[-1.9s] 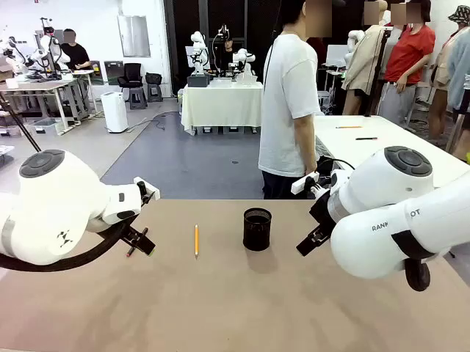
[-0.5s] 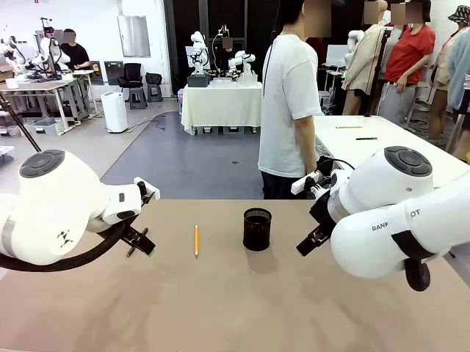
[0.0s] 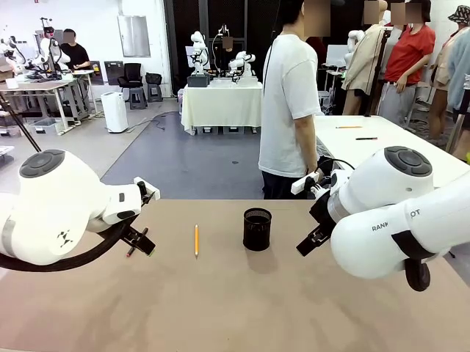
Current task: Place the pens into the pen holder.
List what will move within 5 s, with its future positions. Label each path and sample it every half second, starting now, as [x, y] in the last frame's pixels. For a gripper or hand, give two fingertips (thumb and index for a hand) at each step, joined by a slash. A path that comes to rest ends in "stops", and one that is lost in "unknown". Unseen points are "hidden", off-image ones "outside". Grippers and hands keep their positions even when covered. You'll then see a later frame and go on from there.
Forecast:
robot's left gripper: [150, 253]/[127, 238] [150, 253]/[127, 238] [163, 253]/[142, 238] [139, 241]/[127, 227] [122, 220]/[111, 205] [121, 220]/[110, 206] [107, 189]/[97, 175] [92, 162]/[81, 145] [93, 147]/[82, 130] [87, 144]/[76, 128] [87, 144]/[77, 128]
robot's right gripper: [323, 236]/[300, 253] [323, 236]/[300, 253] [306, 245]/[284, 260] [320, 221]/[302, 232] [336, 192]/[321, 201] [337, 192]/[321, 202] [334, 157]/[324, 167] [347, 127]/[338, 136] [367, 111]/[357, 122] [382, 116]/[375, 126] [391, 121]/[384, 131]

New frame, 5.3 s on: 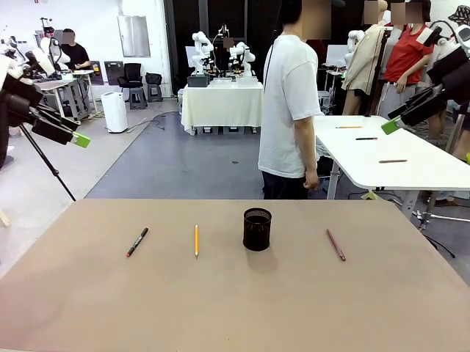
yellow pencil: [349, 127] [349, 127] [349, 127] [349, 122] [347, 114] [342, 105] [342, 110] [345, 117] [343, 123] [344, 120] [342, 109]
black marker with red end: [366, 139] [366, 139] [366, 139] [366, 139] [366, 139] [366, 139] [366, 139] [366, 139] [366, 138] [362, 130] [341, 109]
hand on the left: [317, 187]/[312, 190] [319, 186]/[314, 189] [314, 187]/[308, 190] [313, 183]/[307, 186] [323, 156]/[319, 159] [342, 106]/[343, 110] [341, 110]/[342, 114] [345, 117]/[345, 121] [344, 121]/[343, 126] [345, 120]/[346, 124] [345, 110]/[349, 114]
hand on the right: outside outside [341, 120]/[347, 122] [343, 121]/[349, 121] [342, 115]/[347, 114] [337, 105]/[341, 103] [335, 111]/[339, 111] [346, 122]/[351, 123] [362, 137]/[366, 139] [357, 130]/[362, 130] [339, 109]/[343, 109]
robot's left gripper: [87, 144]/[76, 128] [87, 144]/[76, 128] [88, 145]/[78, 130] [125, 176]/[107, 163] [164, 201]/[142, 188] [165, 200]/[143, 187] [191, 216]/[168, 204] [209, 221]/[183, 214] [210, 235]/[183, 228] [213, 231]/[186, 225] [210, 231]/[182, 226]

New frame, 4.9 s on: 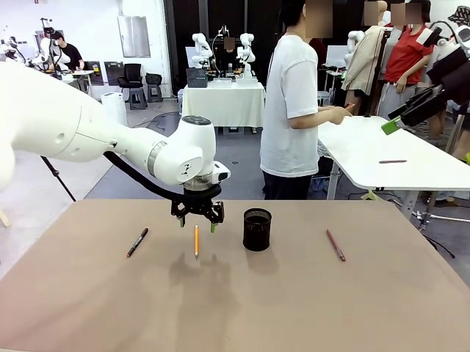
yellow pencil: [196, 241] [196, 241] [196, 241] [196, 241] [199, 240] [202, 235] [212, 209] [230, 174] [225, 168] [221, 156] [208, 140]
yellow pencil: [344, 109] [339, 109] hidden hidden [331, 108] [328, 106] [322, 108] [322, 115] [312, 122] [296, 130] [295, 139]
black marker with red end: [344, 109] [337, 110] hidden hidden hidden [325, 109] [321, 110] [322, 115] [312, 122] [297, 129] [286, 136]
reddish-brown pen: [393, 161] [393, 161] [393, 161] [393, 161] [380, 137] [326, 111] [322, 112] [322, 117] [312, 125] [298, 132] [297, 140]
hand on the left: [347, 111]/[351, 115] [340, 109]/[343, 113] [365, 135]/[370, 137] [391, 161]/[397, 162] [377, 137]/[380, 140] [327, 109]/[328, 114] [324, 112]/[325, 116] [327, 115]/[330, 118] [315, 120]/[318, 124] [298, 126]/[301, 131] [285, 132]/[287, 138]
hand on the right: [341, 109]/[345, 109] [333, 110]/[339, 109] [329, 113]/[334, 112] [325, 116]/[329, 115] outside [322, 109]/[327, 109] [319, 109]/[324, 108] [319, 113]/[324, 111] [309, 118]/[314, 118] [297, 128]/[298, 132] [298, 138]/[294, 144]
robot's left gripper: [212, 231]/[184, 226] [212, 228]/[185, 225] [212, 230]/[186, 228] [209, 231]/[193, 231] [201, 231]/[198, 231] [203, 228]/[201, 228] [212, 203]/[210, 203] [233, 162]/[232, 162] [230, 144]/[230, 144] [233, 143]/[232, 144] [214, 110]/[214, 110]

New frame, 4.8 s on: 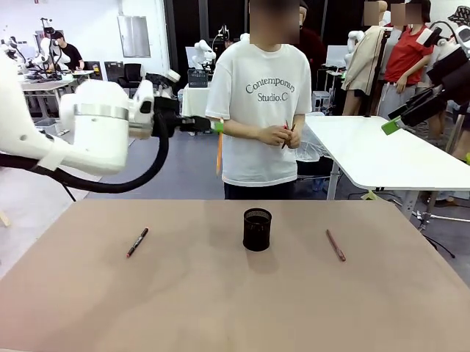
yellow pencil: [220, 147] [191, 129] [170, 124] [160, 126] stops
yellow pencil: [286, 135] [309, 144] [312, 150] [306, 153] [300, 151] [283, 150] [272, 169] [261, 188] [253, 203] [251, 211] [251, 211]
black marker with red end: [288, 132] [283, 141] [263, 163] [252, 205] [255, 222] stops
reddish-brown pen: [289, 136] [310, 146] [314, 152] [306, 156] [299, 157] [290, 153] [294, 156] [298, 159] [297, 161] [289, 160] [282, 162]
hand on the left: [288, 131]/[291, 136] [282, 135]/[281, 141] [261, 151]/[258, 158] [253, 187]/[246, 194] [262, 189]/[252, 195] [281, 143]/[282, 152] [270, 158]/[270, 167] [260, 174]/[257, 182] [263, 172]/[259, 180] [286, 142]/[284, 152] [283, 153]/[281, 158]
hand on the right: [291, 135]/[287, 142] [309, 142]/[304, 148] [313, 147]/[307, 154] [308, 150]/[300, 158] [301, 151]/[293, 159] [292, 149]/[284, 154] [296, 151]/[289, 157] [300, 152]/[294, 160] [299, 153]/[293, 162] [289, 152]/[283, 163] [283, 158]/[275, 170]
robot's left gripper: [224, 130]/[223, 130] [196, 103]/[196, 103] [163, 101]/[163, 101] [160, 104]/[159, 104] stops

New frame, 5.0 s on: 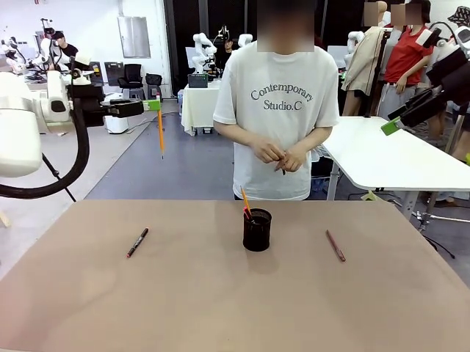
yellow pencil: [160, 127] [160, 127] [160, 127] [161, 127] [172, 132] [221, 156] [247, 168] [251, 169] [251, 174] [262, 191] [265, 203]
reddish-brown pen: [282, 162] [252, 175] [254, 204] [255, 221] stops
hand on the left: [283, 153]/[281, 158] [248, 158]/[244, 162] [263, 156]/[267, 158] [268, 162]/[274, 165] [243, 180]/[241, 185] outside outside outside outside outside outside
hand on the right: [283, 158]/[275, 170] [306, 164]/[304, 176] [308, 181]/[310, 189] [306, 192]/[310, 199] [304, 196]/[308, 201] outside outside outside outside outside outside
robot's left gripper: [160, 105]/[159, 104] [160, 105]/[159, 104] [160, 105]/[159, 104] [160, 105]/[159, 104] [167, 108]/[167, 107] [227, 138]/[227, 137] [254, 154]/[254, 153] [255, 154]/[254, 153] [253, 160]/[253, 158] [262, 173]/[261, 172] [274, 189]/[274, 188]

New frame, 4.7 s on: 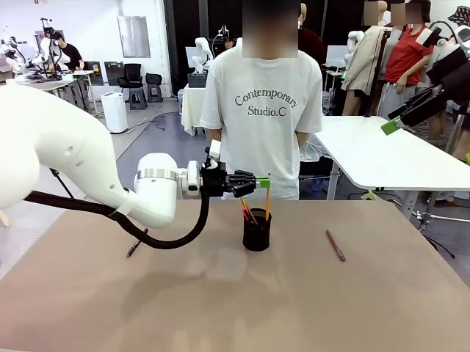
yellow pencil: [267, 199] [263, 206] [259, 214] [256, 219] stops
robot's left gripper: [269, 183]/[269, 181] [273, 191]/[273, 190] [273, 193]/[271, 186] [268, 185]/[266, 170] [267, 185]/[265, 170] [260, 179]/[257, 164] [227, 165]/[222, 152] [180, 172]/[169, 162] [153, 198]/[135, 189] [152, 206]/[132, 196] [146, 215]/[123, 205]

